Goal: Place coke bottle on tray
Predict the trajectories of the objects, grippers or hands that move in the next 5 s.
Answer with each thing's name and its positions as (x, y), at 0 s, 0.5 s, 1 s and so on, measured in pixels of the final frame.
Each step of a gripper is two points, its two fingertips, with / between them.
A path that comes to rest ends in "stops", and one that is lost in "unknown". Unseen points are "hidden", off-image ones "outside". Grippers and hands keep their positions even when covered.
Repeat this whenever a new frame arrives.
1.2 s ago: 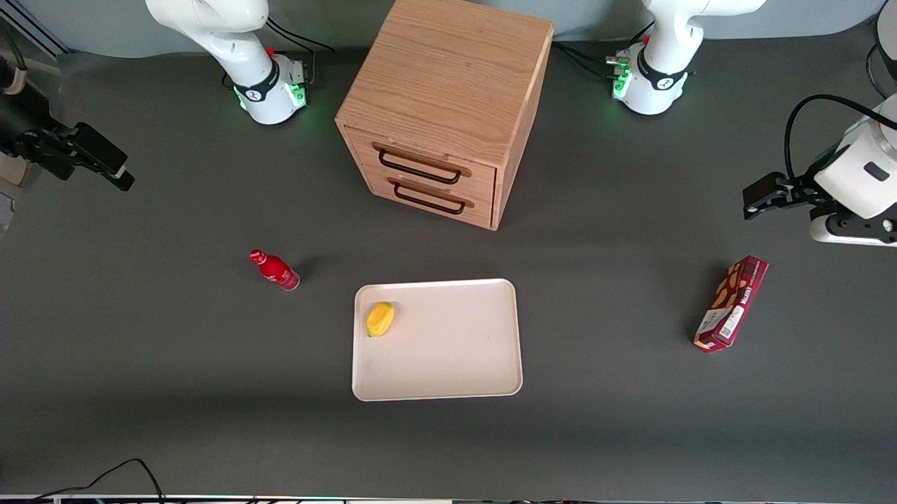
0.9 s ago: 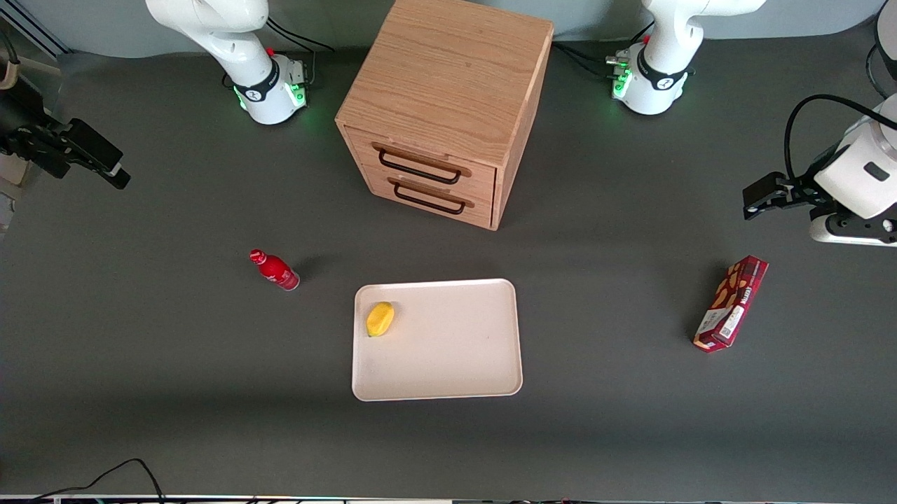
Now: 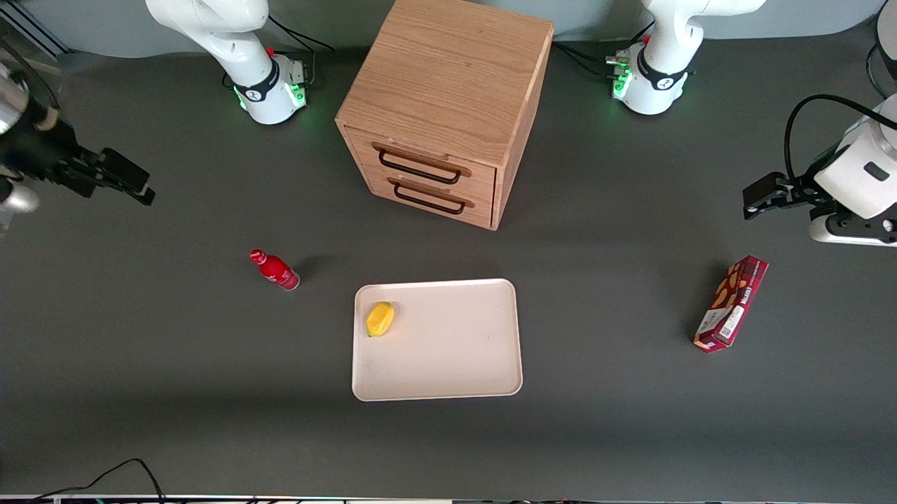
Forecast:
red coke bottle: (276, 270) (276, 270) (276, 270) (276, 270) (278, 271) (269, 277) (271, 287) (322, 323) (352, 348) (363, 364) (364, 374)
gripper: (94, 192)/(149, 199) (160, 244)/(208, 250) (218, 260)/(260, 264) (242, 261)/(280, 265) (254, 262)/(278, 264) (251, 266)/(265, 267) (222, 266)/(239, 266) (310, 310)/(326, 311) (333, 339)/(348, 341) (344, 353)/(359, 355) (345, 360)/(359, 363)

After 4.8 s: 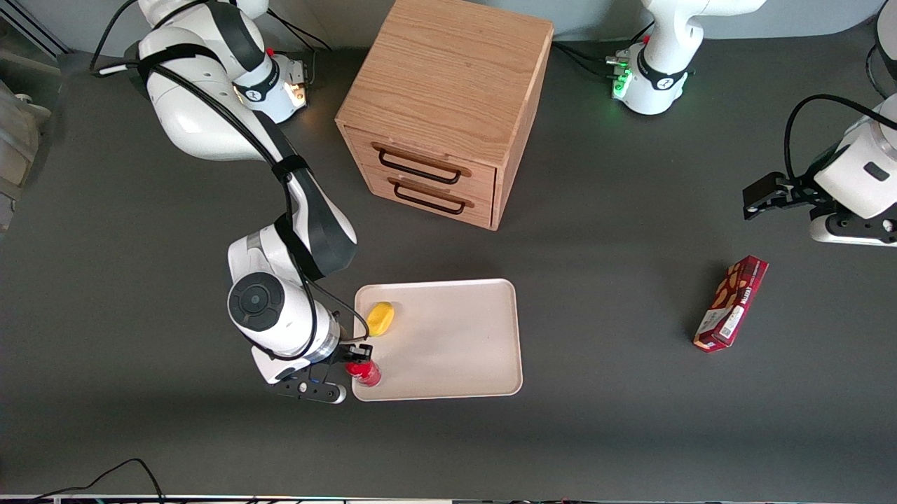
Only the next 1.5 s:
gripper: (344, 358)/(359, 360) (345, 362)/(359, 365) (302, 377)/(343, 387) (197, 308)/(251, 316)

